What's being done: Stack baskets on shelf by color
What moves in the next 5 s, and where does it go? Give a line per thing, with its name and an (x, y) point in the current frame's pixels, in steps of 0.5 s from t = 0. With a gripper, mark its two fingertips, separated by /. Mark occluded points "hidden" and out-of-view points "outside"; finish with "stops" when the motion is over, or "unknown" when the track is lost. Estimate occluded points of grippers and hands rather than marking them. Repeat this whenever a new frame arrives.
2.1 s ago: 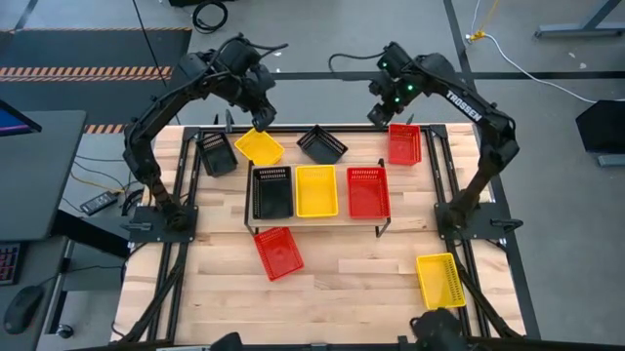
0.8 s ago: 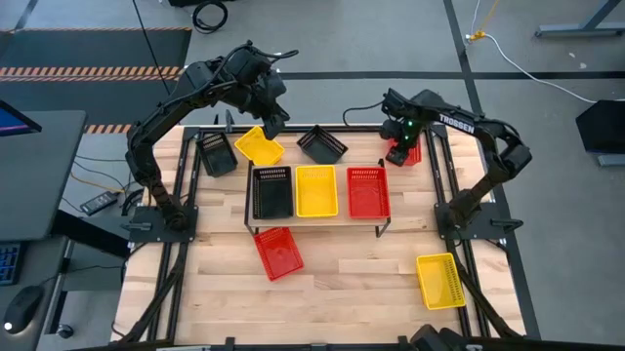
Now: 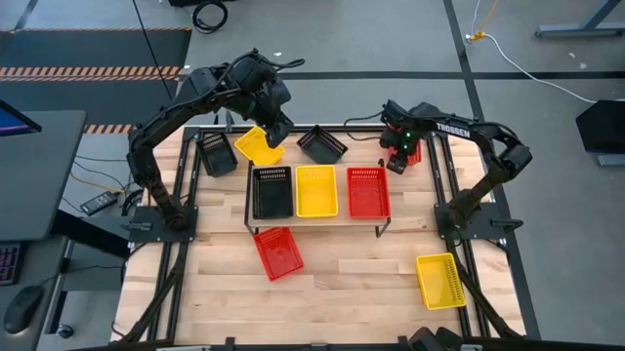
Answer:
red plastic basket: (404, 144) (406, 145) (408, 137) (410, 128) (386, 134) (369, 171) (369, 184) (368, 187) (364, 190) stops
robot's left gripper: (293, 125)/(294, 127) (295, 130)/(296, 132) (296, 133)/(297, 135) (298, 127)/(299, 128) (300, 120)/(301, 121) (296, 121)/(298, 125) (302, 131)/(304, 136) (304, 137)/(306, 142) (304, 137)/(306, 142) (306, 142)/(308, 147) (319, 176)/(320, 183)
robot's right gripper: (396, 166)/(401, 158) (403, 170)/(406, 164) (405, 166)/(406, 165) (404, 136)/(404, 136) (385, 149)/(385, 149) (375, 198)/(375, 198) (378, 207)/(378, 205) (379, 209)/(379, 208) (376, 211)/(378, 202) (386, 228)/(389, 218) (415, 267)/(420, 257)

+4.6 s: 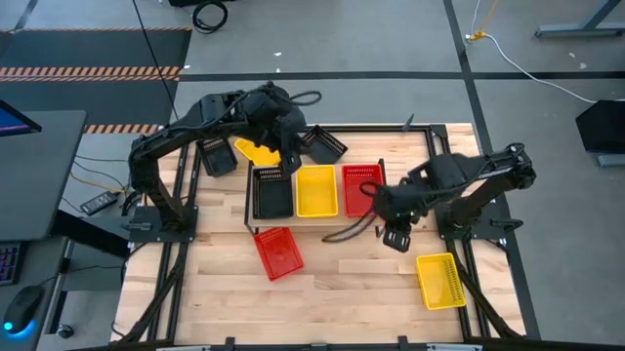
robot's left gripper: (308, 147)/(310, 153) (319, 183)/(320, 190) (312, 205)/(313, 213) (267, 141)/(272, 147) (257, 112)/(262, 117) (247, 114)/(255, 122) (238, 131)/(249, 141) (245, 131)/(255, 143) (247, 134)/(255, 145) (248, 140)/(249, 142) (252, 128)/(252, 128)
robot's right gripper: (388, 233)/(391, 223) (421, 273)/(427, 264) (441, 296)/(448, 288) (429, 296)/(436, 288) (414, 283)/(422, 277) (413, 281)/(421, 275) (414, 278)/(423, 273) (418, 283)/(427, 277) stops

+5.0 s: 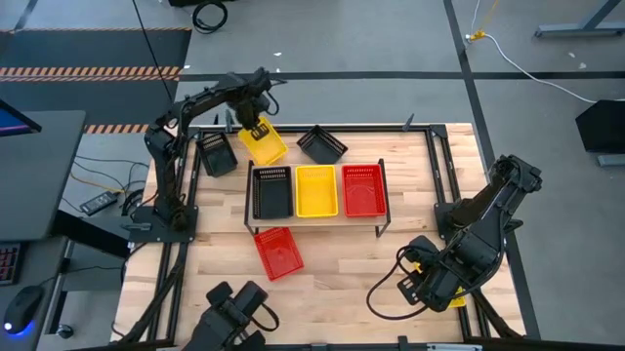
yellow plastic basket: (262, 141) (268, 116) (286, 136) (293, 142) (295, 147) (295, 154) (296, 160) stops
yellow plastic basket: (316, 191) (316, 191) (316, 191) (323, 203) stops
robot's left gripper: (252, 128)/(252, 128) (256, 99)/(256, 100) (273, 115)/(273, 116) (282, 126)/(283, 127) (280, 124)/(281, 125) (281, 132)/(282, 133) (284, 137)/(284, 138) (285, 139)/(285, 140) (285, 141)/(286, 143) (283, 139)/(284, 141) (281, 134)/(282, 136)
robot's right gripper: (416, 286)/(424, 280) (416, 279)/(424, 271) (387, 236)/(390, 226) (352, 196)/(353, 185) (319, 186)/(317, 176) (309, 185)/(308, 174) (311, 190)/(309, 180) (315, 188)/(314, 178) (317, 186)/(316, 178) (320, 176)/(320, 176) (306, 185)/(305, 176)

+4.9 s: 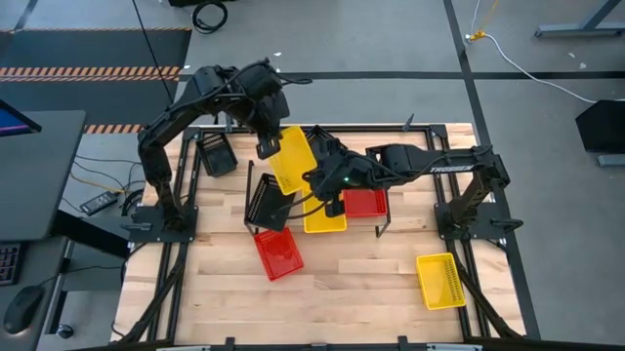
yellow plastic basket: (292, 160) (293, 158) (294, 157) (295, 157) (298, 154) (307, 146) (327, 185) (325, 202) (322, 201) (320, 199) (318, 198)
robot's left gripper: (282, 137)/(282, 138) (280, 132)/(281, 134) (283, 137)/(283, 139) (282, 136)/(283, 137) (280, 134)/(281, 137) (277, 128)/(278, 130) (273, 97)/(275, 105) (289, 103)/(291, 112) (291, 102)/(293, 111) (291, 104)/(293, 112) (293, 112)/(294, 120)
robot's right gripper: (308, 182)/(307, 175) (307, 186)/(305, 171) (313, 181)/(311, 168) (313, 185)/(310, 174) (313, 178)/(313, 177) (311, 169)/(310, 169) (334, 212)/(334, 211) (328, 229)/(328, 229) (324, 225)/(324, 225) (323, 229)/(323, 229) (319, 225)/(319, 224)

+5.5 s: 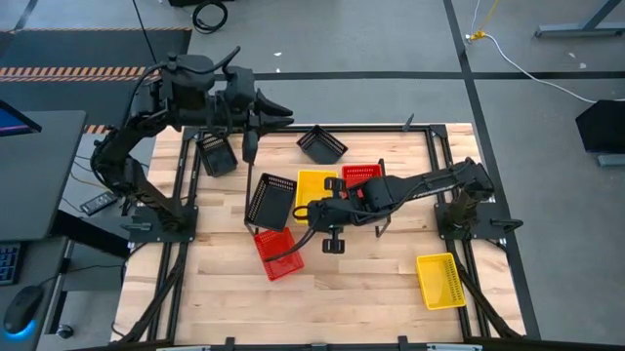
black plastic basket: (217, 154) (217, 154) (217, 154) (217, 154) (217, 154) (217, 154) (217, 154) (217, 154) (217, 154) (218, 156) (217, 123)
robot's left gripper: (293, 113)/(294, 120) (293, 118)/(294, 124) (277, 113)/(279, 119) (239, 101)/(245, 105) (223, 121)/(234, 131) (212, 152)/(221, 163) (218, 170)/(223, 181) (218, 168)/(224, 180) (219, 172)/(225, 182) (221, 175)/(221, 176) (219, 137)/(220, 138)
robot's right gripper: (317, 221)/(318, 215) (324, 220)/(324, 212) (322, 214)/(324, 204) (332, 197)/(334, 188) (372, 170)/(376, 162) (382, 160)/(386, 152) (383, 164)/(386, 155) (382, 165)/(386, 157) (382, 166)/(386, 158) (382, 162)/(386, 154) (382, 161)/(386, 152)

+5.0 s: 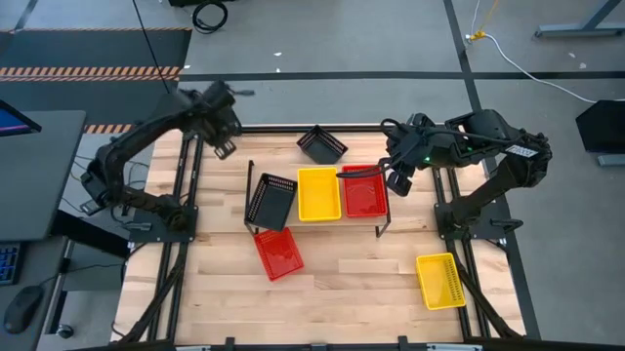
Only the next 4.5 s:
black plastic basket: (217, 123) (240, 148) (264, 172) (279, 191) (279, 194) (275, 190) (273, 180) (272, 168) (267, 180) (266, 188)
robot's left gripper: (219, 137)/(220, 138) (234, 141)/(234, 142) (255, 201)/(255, 202) (267, 210)/(267, 211) (266, 212)/(266, 213) (256, 205)/(256, 206) (253, 202)/(253, 204) (251, 189)/(250, 191) (252, 201)/(252, 202) (247, 207)/(247, 209)

